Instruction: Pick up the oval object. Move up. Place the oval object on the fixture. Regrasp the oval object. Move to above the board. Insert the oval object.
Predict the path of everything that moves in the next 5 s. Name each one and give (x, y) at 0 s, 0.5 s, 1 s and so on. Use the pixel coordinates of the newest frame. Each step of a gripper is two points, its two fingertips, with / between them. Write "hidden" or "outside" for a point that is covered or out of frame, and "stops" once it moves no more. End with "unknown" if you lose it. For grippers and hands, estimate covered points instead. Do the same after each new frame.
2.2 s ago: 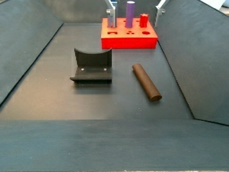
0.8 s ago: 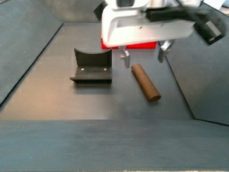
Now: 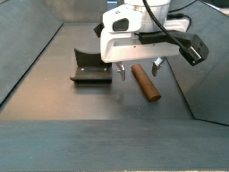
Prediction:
brown oval peg: (146, 82) (146, 82) (146, 82) (146, 82) (145, 82) (145, 77) (146, 69) (149, 56) (152, 40) (151, 25) (136, 19)
gripper: (125, 78)/(152, 75) (131, 83)/(156, 80) (132, 87)/(156, 84) (138, 86)/(150, 84) (138, 85)/(149, 84) (137, 84)/(148, 83) (139, 73)/(151, 72) (140, 62)/(152, 61) (142, 45)/(156, 44) (144, 28)/(159, 28) (128, 23)/(141, 23)

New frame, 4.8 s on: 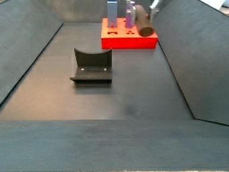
brown oval peg: (143, 20) (127, 18) (114, 17) (103, 15) (95, 13) (92, 17) (94, 33) (93, 51) (93, 55) stops
gripper: (134, 25)/(149, 24) (120, 22)/(133, 22) (109, 21)/(121, 21) (96, 18)/(110, 19) (87, 16)/(101, 17) (85, 16)/(99, 16) (86, 36)/(99, 36) (87, 57)/(98, 56) (79, 57)/(104, 56) (75, 40)/(103, 39) (79, 30)/(108, 28)

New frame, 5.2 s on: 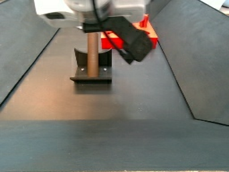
gripper: (86, 30)/(115, 28) (103, 29)/(132, 28) (116, 37)/(141, 39) (118, 36)/(140, 40) (120, 38)/(137, 42) (121, 41)/(133, 40) (125, 43)/(129, 35) (128, 44)/(128, 34) (128, 44)/(130, 34) (122, 44)/(123, 34) (111, 44)/(111, 33)

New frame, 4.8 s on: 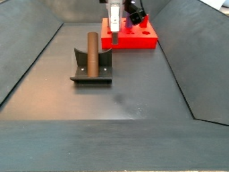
brown oval peg: (93, 55) (93, 55) (92, 54) (91, 49) (89, 29) (86, 7) hidden hidden hidden hidden hidden
gripper: (115, 44)/(115, 33) (106, 44)/(104, 33) (99, 44)/(96, 34) (95, 39)/(93, 34) (93, 19)/(92, 11) outside outside outside outside outside outside

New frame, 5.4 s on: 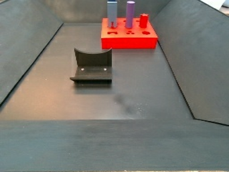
brown oval peg: hidden hidden hidden hidden hidden (130, 1) (129, 3) (128, 4) (129, 5) (129, 6) (128, 7)

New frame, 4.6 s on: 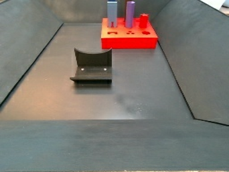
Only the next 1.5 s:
brown oval peg: (129, 6) (128, 7) (126, 9) (125, 10)
gripper: outside outside (127, 1)/(125, 4) (126, 4)/(125, 6)

